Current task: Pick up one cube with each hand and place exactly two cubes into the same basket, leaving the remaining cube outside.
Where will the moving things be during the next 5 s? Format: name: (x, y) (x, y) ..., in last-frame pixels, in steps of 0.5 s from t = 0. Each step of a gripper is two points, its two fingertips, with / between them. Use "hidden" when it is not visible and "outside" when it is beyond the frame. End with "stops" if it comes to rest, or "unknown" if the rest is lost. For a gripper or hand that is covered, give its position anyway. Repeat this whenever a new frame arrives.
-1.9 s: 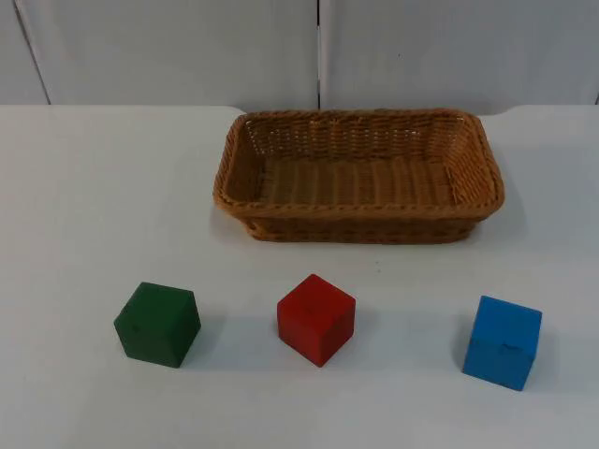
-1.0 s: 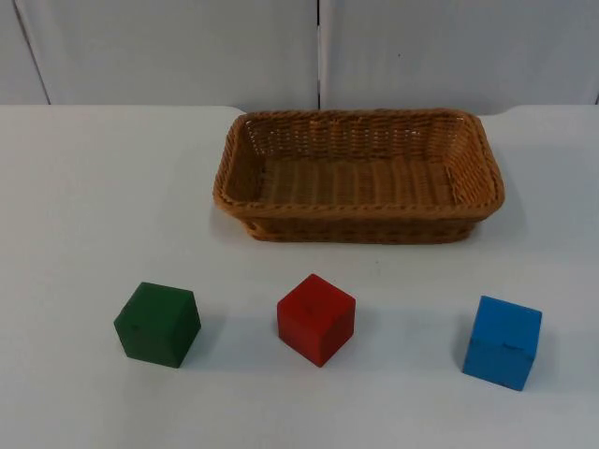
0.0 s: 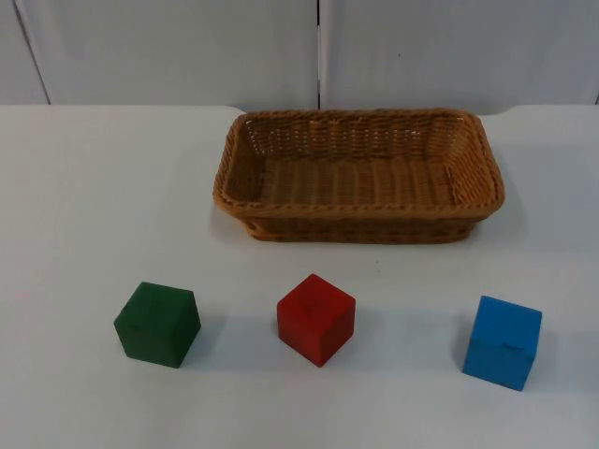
red cube: (316, 319) (316, 319) (316, 319) (316, 319) (316, 319) (316, 319) (316, 319) (316, 319) (316, 319) (310, 317) (302, 320)
robot's left gripper: outside outside outside outside outside/(39, 182) (7, 204)/(99, 229) (28, 229)/(117, 258) (56, 239)/(142, 263) (107, 281)/(185, 307) (118, 300)/(193, 325) (119, 308)/(194, 333)
robot's right gripper: outside outside outside outside outside (421, 211)/(486, 172) (369, 224)/(432, 186) (345, 247)/(406, 209) (318, 279)/(375, 238) (303, 312)/(355, 269) (287, 329)/(338, 285)

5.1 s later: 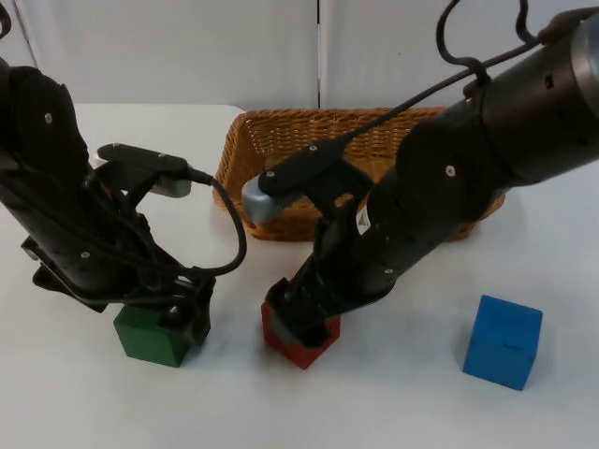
green cube: (157, 324) (157, 324) (157, 324) (152, 324) (133, 252) (93, 152) (73, 111) (71, 111) (81, 85) (148, 66) (207, 86)
red cube: (301, 322) (301, 321) (306, 316) (312, 285) (325, 165) (354, 69) (370, 40) (368, 36) (433, 4) (494, 0) (457, 43)
robot's left gripper: (119, 308)/(194, 333) (119, 308)/(194, 333) (120, 320)/(194, 345) (135, 327)/(176, 341) (120, 263)/(165, 275) (65, 135)/(119, 147) (45, 114)/(101, 127) (45, 114)/(101, 127) (60, 95)/(117, 106) (132, 79)/(182, 87) (200, 90)/(242, 97)
robot's right gripper: (286, 328)/(338, 284) (284, 322)/(333, 280) (293, 341)/(334, 305) (299, 323)/(332, 296) (309, 186)/(348, 160) (345, 62)/(391, 39) (359, 64)/(405, 40) (354, 56)/(401, 32) (423, 12)/outside outside (454, 56)/(496, 45)

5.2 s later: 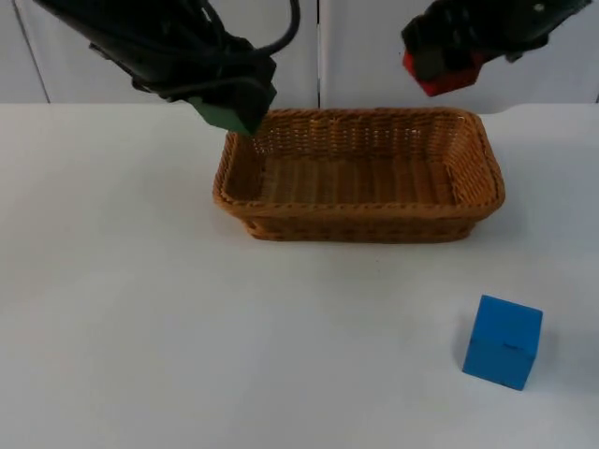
green cube: (230, 94) (266, 126) (284, 164) (284, 177) (295, 181) stops
red cube: (443, 60) (431, 112) (429, 150) (428, 163) (429, 168) stops
robot's left gripper: (217, 101)/(258, 108) (256, 121)/(291, 129) (275, 163)/(307, 173) (277, 177)/(307, 188) (274, 177)/(314, 189) (283, 88)/(327, 99) outside outside outside outside outside
robot's right gripper: (426, 73)/(465, 63) (417, 126)/(452, 118) (412, 164)/(446, 156) (412, 174)/(445, 166) (406, 176)/(452, 165) (424, 52)/(478, 42) outside outside outside outside outside

